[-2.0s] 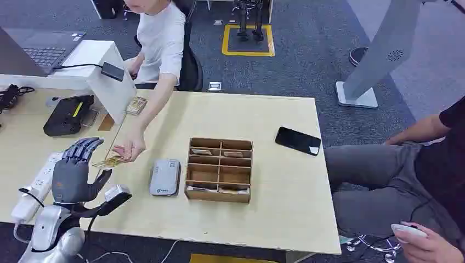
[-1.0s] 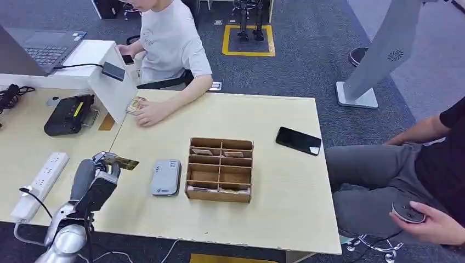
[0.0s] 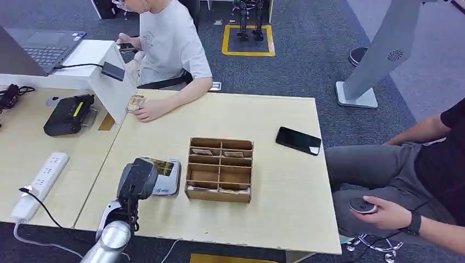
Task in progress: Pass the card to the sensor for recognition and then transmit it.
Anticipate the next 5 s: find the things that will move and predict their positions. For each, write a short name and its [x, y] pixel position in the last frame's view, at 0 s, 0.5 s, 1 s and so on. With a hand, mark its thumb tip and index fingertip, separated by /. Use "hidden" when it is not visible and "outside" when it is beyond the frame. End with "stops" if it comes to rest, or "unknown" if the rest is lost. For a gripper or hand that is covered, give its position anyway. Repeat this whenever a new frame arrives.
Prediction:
gold patterned card: [158, 167] [161, 171] [157, 171] [143, 173] [136, 177] [133, 173] [121, 151] [126, 129] [131, 106] [132, 101] [134, 100]
round white device: [363, 206] [357, 227] [354, 225] [352, 230] [357, 226] [375, 213] [390, 201] [381, 179] [372, 158] [374, 162] [427, 160]
dark smartphone: [125, 47] [126, 45] [124, 46] [123, 45] [122, 45] [121, 44] [117, 41] [124, 52] [131, 62] [127, 54] [119, 42]
left robot hand: [153, 169]/[146, 160] [158, 172]/[153, 163] [154, 172]/[147, 164] [141, 176]/[136, 168] [135, 179]/[130, 171] [132, 175]/[126, 168] [118, 155]/[108, 151] [120, 131]/[117, 127] [123, 107]/[125, 102] [125, 104]/[129, 97] [133, 113]/[115, 76]
middle human hand: [139, 106]/[132, 112] [139, 104]/[136, 112] [139, 102]/[138, 111] [139, 102]/[138, 110] [139, 102]/[138, 109] [140, 102]/[138, 110] [141, 102]/[140, 110] [138, 96]/[138, 109] [136, 89]/[135, 108] [137, 98]/[134, 106] [138, 101]/[131, 109]
human hand on the left: [121, 36]/[117, 42] [121, 33]/[116, 40] [113, 37]/[117, 43] [113, 36]/[116, 42] [114, 36]/[117, 43] [116, 37]/[118, 43] [121, 38]/[120, 45] [123, 47]/[123, 53] [125, 56]/[126, 62] [119, 45]/[121, 52] [115, 36]/[118, 43]
human hand on the right: [363, 198]/[351, 210] [357, 218]/[347, 233] [355, 217]/[344, 232] [350, 222]/[343, 238] [356, 218]/[346, 231] [376, 205]/[358, 213] [389, 192]/[371, 202] [381, 173]/[366, 178] [373, 154]/[360, 154] [378, 158]/[363, 158] [428, 154]/[413, 152]

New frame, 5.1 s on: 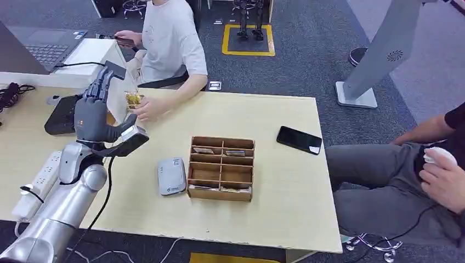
brown compartment organizer: [222, 169] [222, 169] [222, 169] [222, 169] [222, 169] [222, 169] [222, 169] [222, 169] [220, 171] [217, 176] [218, 178]
yellow printed card: [205, 188] [205, 188] [205, 188] [205, 188] [205, 188] [205, 188] [205, 188] [205, 188] [202, 191] [189, 182] [166, 151]
round white device: [440, 158] [459, 161] [432, 164] [404, 167] [395, 171] [391, 175] [389, 176] [390, 179] [393, 181] [397, 181] [399, 184]
dark smartphone: [117, 40] [113, 32] [109, 30] [106, 27] [107, 28] [108, 30] [109, 33] [110, 33] [111, 32] [114, 36] [120, 46]
left robot hand: [135, 115]/[112, 71] [179, 185]/[181, 138] [190, 198]/[200, 159] [201, 212]/[218, 180] [203, 211]/[219, 174] [203, 211]/[219, 174] [200, 208]/[214, 170] [201, 206]/[212, 173] [200, 201]/[207, 184] [189, 184]/[195, 180] [165, 155]/[170, 150]
middle human hand: [139, 101]/[130, 110] [133, 102]/[128, 109] [133, 103]/[127, 110] [132, 104]/[127, 110] [131, 105]/[124, 110] [129, 100]/[126, 110] [128, 101]/[126, 113] [127, 101]/[126, 113] [126, 102]/[125, 113] [127, 102]/[126, 112] [130, 99]/[129, 110]
human hand on the left: [115, 35]/[118, 42] [117, 28]/[118, 36] [115, 28]/[114, 35] [114, 27]/[110, 33] [112, 26]/[111, 33] [112, 27]/[113, 35] [114, 30]/[112, 35] [114, 31]/[114, 37] [114, 28]/[114, 36] [115, 31]/[116, 39] [118, 40]/[120, 47]
human hand on the right: [440, 153]/[426, 150] [461, 155]/[448, 155] [433, 160]/[420, 160] [405, 164]/[392, 164] [396, 167]/[382, 168] [392, 171]/[378, 172] [390, 172]/[376, 173] [392, 176]/[377, 178] [398, 178]/[381, 180] [405, 180]/[386, 180] [406, 186]/[389, 183]

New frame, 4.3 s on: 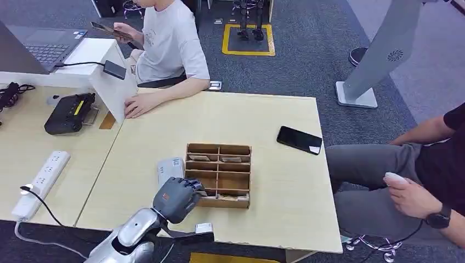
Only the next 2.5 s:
yellow printed card: [198, 194] [176, 163] [153, 132] [130, 102] [124, 101] [119, 100]
round white device: [396, 180] [398, 183] [401, 185] [403, 187] [411, 200] [418, 209]
dark smartphone: [112, 31] [118, 42] [124, 53] [130, 63] [128, 59] [127, 56]
left robot hand: [198, 196]/[205, 192] [175, 167]/[180, 162] [151, 138]/[155, 132] [128, 108]/[130, 102] [123, 107]/[126, 97] [119, 105]/[123, 93]
middle human hand: [126, 102]/[125, 113] [129, 100]/[128, 111] [132, 98]/[131, 109] [134, 96]/[134, 107] [128, 97]/[128, 107] [122, 97]/[123, 108]
human hand on the left: [114, 27]/[115, 36] [117, 37]/[118, 44] [120, 46]/[122, 53] [123, 56]/[126, 61] [120, 51]/[123, 57] [118, 46]/[121, 53]
human hand on the right: [405, 178]/[384, 179] [405, 184]/[388, 182] [406, 189]/[392, 186] [407, 195]/[395, 189] [415, 207]/[403, 200] [421, 217]/[408, 209]

